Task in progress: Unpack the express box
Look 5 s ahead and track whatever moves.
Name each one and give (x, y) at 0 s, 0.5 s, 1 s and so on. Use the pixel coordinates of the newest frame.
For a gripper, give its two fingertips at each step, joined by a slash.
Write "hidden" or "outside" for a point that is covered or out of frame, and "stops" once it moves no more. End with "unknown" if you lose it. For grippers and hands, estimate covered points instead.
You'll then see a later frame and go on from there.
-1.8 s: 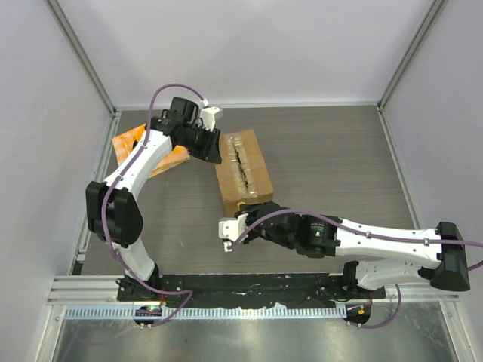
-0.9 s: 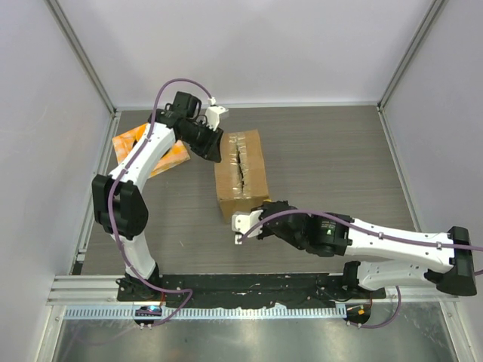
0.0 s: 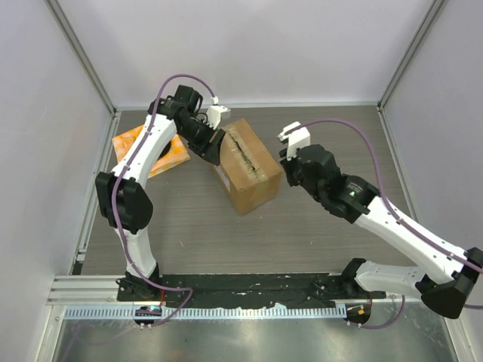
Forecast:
brown cardboard box: (245, 167) (245, 167) (245, 167) (245, 167) (244, 167) (243, 170) (243, 172) (242, 174) (244, 178) (249, 179) (253, 178)
yellow utility knife: hidden (316, 176) (311, 168) stops
robot's left gripper: (211, 157)/(220, 163) (211, 185)/(218, 190) (208, 155)/(216, 165) (211, 131)/(221, 139) (211, 126)/(219, 130) (214, 137)/(218, 140) (213, 143)/(216, 146) (213, 146)/(216, 149) (213, 150)/(216, 153) (217, 153)/(219, 156) (217, 155)/(219, 158)
robot's right gripper: (285, 163)/(288, 161) (315, 174)/(322, 176) (309, 169)/(326, 182) (269, 136)/(294, 137) (239, 156)/(262, 142) (236, 149)/(253, 132) (233, 143)/(240, 134) (234, 141)/(235, 140) (236, 141)/(237, 140) (242, 140)/(243, 139) (245, 137)/(247, 136)

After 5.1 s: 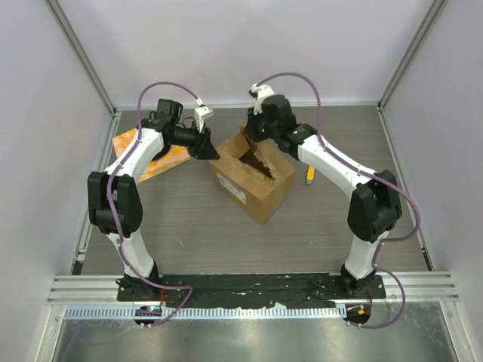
brown cardboard box: (253, 177) (255, 171) (245, 176) (237, 184) (231, 192) (234, 193) (238, 193) (239, 192) (238, 192) (236, 194) (231, 203)
robot's left gripper: (216, 155)/(218, 158) (213, 158)/(217, 163) (205, 156)/(215, 167) (204, 146)/(215, 164) (205, 152)/(215, 171) (214, 162)/(216, 167) (213, 164)/(214, 166) (210, 167)/(210, 168) (210, 169)/(211, 170) (209, 171)/(209, 172) (209, 154)/(215, 170)
robot's right gripper: (248, 129)/(250, 129) (255, 119)/(257, 119) (239, 132)/(240, 131) (218, 149)/(219, 149) (208, 158)/(209, 158) (209, 154)/(222, 148) (271, 130)/(293, 131) (254, 180)/(276, 162) (258, 174)/(273, 151) (253, 160)/(260, 144) (253, 164)/(253, 162)

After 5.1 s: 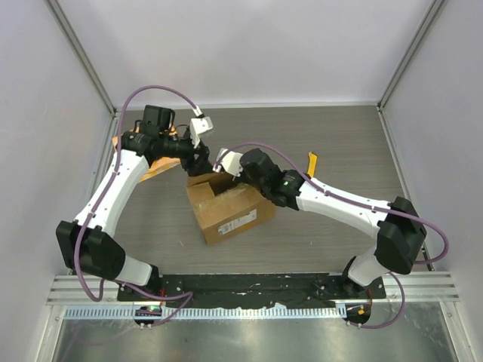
brown cardboard box: (230, 204) (230, 213) (228, 219) (218, 222) (214, 221) (217, 232) (218, 230) (219, 228) (216, 226) (213, 225) (211, 223)
robot's left gripper: (210, 154)/(216, 170) (216, 158)/(223, 176) (210, 150)/(218, 170) (207, 163)/(207, 195) (216, 179)/(217, 210) (214, 171)/(220, 204) (216, 172)/(222, 203) (221, 168)/(227, 191) (223, 183)/(225, 196) (224, 212)/(224, 213) (223, 206)/(223, 206)
robot's right gripper: (251, 166)/(252, 164) (255, 183)/(256, 181) (250, 181)/(251, 180) (242, 183)/(243, 182) (238, 187)/(239, 185) (235, 190)/(236, 188) (236, 190)/(237, 189) (238, 193)/(240, 192) (242, 205)/(248, 197) (222, 177)/(230, 165) (238, 180)/(247, 169)

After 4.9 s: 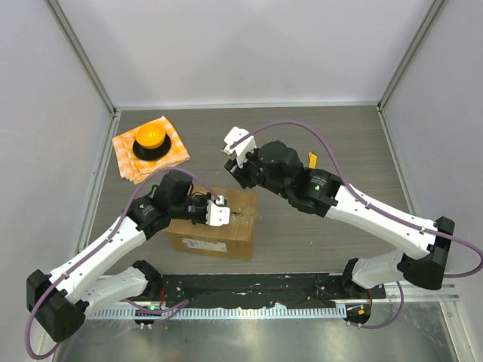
brown cardboard box: (211, 223) (212, 222) (212, 220) (212, 218) (216, 211) (216, 206) (215, 204) (215, 208) (220, 210) stops
robot's left gripper: (224, 210)/(224, 210) (224, 188)/(224, 189) (224, 180)/(224, 180) (223, 176)/(223, 177) (213, 178)/(213, 179) (205, 220)/(205, 221) (203, 226)/(202, 226) (202, 225)/(201, 225) (204, 208)/(204, 209) (190, 184)/(190, 184) (194, 177)/(194, 178)
robot's right gripper: (229, 169)/(237, 158) (247, 194)/(262, 175) (251, 203)/(256, 194) (231, 214)/(239, 199) (228, 183)/(237, 171) (217, 172)/(226, 162) (209, 165)/(217, 157) (218, 168)/(220, 167) (235, 171)/(242, 166) (237, 160)/(248, 151) (226, 191)/(231, 181)

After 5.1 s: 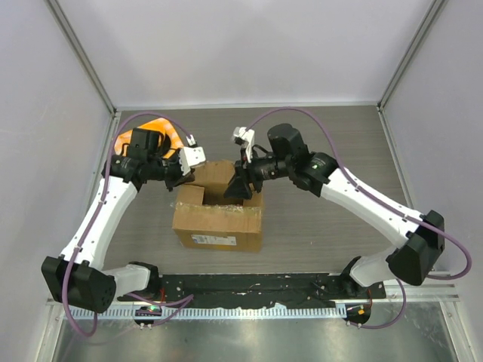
robot's left gripper: (195, 179)/(195, 179) (197, 186)/(197, 187) (198, 191)/(198, 191) (196, 189)/(196, 189) (198, 187)/(198, 188) (203, 184)/(203, 184) (201, 184)/(201, 184) (200, 185)/(200, 185) (199, 186)/(199, 186) (212, 191)/(212, 191) (216, 206)/(216, 207)
robot's right gripper: (224, 195)/(228, 185) (224, 216)/(230, 205) (220, 222)/(220, 221) (217, 215)/(217, 215) (219, 220)/(219, 220) (215, 229)/(215, 229) (238, 223)/(249, 204) (241, 223)/(249, 207) (240, 223)/(241, 220) (237, 225)/(237, 225) (236, 224)/(236, 224)

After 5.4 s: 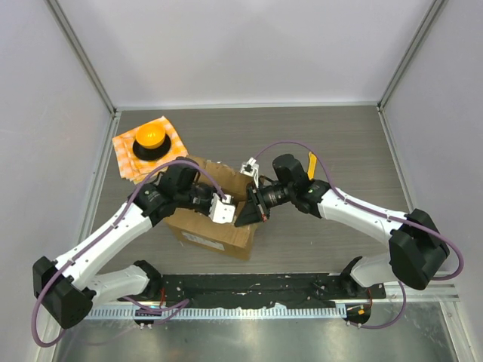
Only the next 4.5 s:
brown cardboard box: (212, 210) (212, 212) (211, 217) (211, 220) (210, 222) (209, 223) (208, 221) (208, 219) (209, 217) (209, 215)
robot's left gripper: (228, 200)/(228, 200) (236, 185)/(230, 209) (239, 184)/(233, 204) (234, 197)/(234, 198) (227, 196)/(227, 197) (222, 196)/(223, 197) (222, 187)/(222, 188) (221, 177)/(221, 177) (218, 184)/(218, 185) (217, 185)/(217, 186)
robot's right gripper: (236, 224)/(236, 224) (236, 226)/(236, 226) (236, 227)/(236, 226) (237, 226)/(237, 226) (239, 224)/(239, 224) (239, 219)/(239, 219) (232, 232)/(233, 228) (244, 250)/(247, 241) (247, 192)/(265, 174) (253, 172)/(264, 165)

